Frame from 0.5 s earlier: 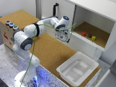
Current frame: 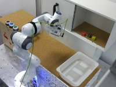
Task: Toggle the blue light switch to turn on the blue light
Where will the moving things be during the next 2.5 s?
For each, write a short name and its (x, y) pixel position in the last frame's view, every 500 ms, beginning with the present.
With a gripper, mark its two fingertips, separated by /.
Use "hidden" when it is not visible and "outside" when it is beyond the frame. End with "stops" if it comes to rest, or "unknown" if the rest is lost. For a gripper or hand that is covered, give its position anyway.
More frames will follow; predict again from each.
white robot gripper: (48, 35)/(55, 38) (41, 32)/(48, 35) (34, 30)/(41, 33) (27, 25)/(33, 27) (19, 20)/(25, 22) (12, 15)/(18, 17)

